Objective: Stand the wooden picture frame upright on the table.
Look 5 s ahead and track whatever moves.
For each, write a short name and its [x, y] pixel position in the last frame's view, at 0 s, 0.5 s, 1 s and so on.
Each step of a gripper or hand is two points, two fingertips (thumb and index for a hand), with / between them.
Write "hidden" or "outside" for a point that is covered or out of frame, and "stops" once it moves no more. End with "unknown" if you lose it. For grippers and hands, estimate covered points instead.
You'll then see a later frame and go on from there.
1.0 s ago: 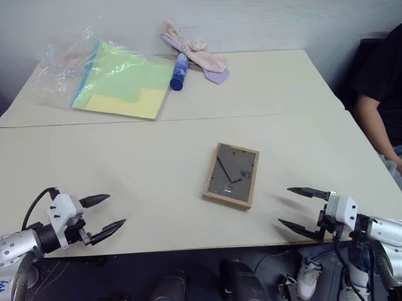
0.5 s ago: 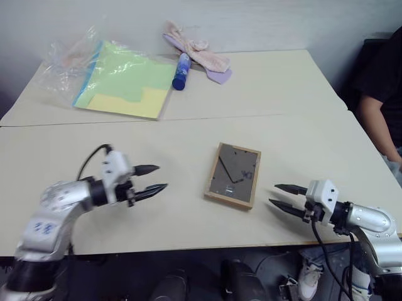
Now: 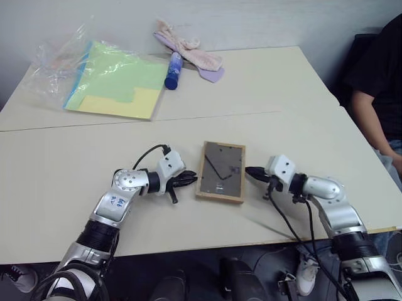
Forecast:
wooden picture frame: [222, 172] [217, 173] [220, 173] [216, 171] [212, 167] [206, 161] [206, 157] [197, 147] [201, 164] [202, 164] [207, 157]
left gripper: [196, 173]/[198, 178] [175, 182]/[178, 187] [185, 191]/[187, 192] [201, 186]/[205, 184] [208, 185]/[212, 182] [198, 185]/[202, 182] [197, 183]/[201, 180] [187, 170]/[190, 167] [190, 181]/[193, 178] [191, 179]/[195, 176] [170, 177]/[177, 183]
right gripper: [245, 168]/[245, 171] [241, 171]/[241, 174] [246, 182]/[247, 185] [240, 182]/[240, 185] [233, 176]/[232, 181] [222, 146]/[215, 165] [215, 148]/[207, 176] [241, 127]/[234, 161] [226, 136]/[223, 167] [216, 148]/[219, 163] [216, 158]/[220, 164]
human hand: outside outside outside outside outside outside outside outside [401, 152]/[401, 169] [399, 144]/[401, 161] [400, 147]/[401, 164]

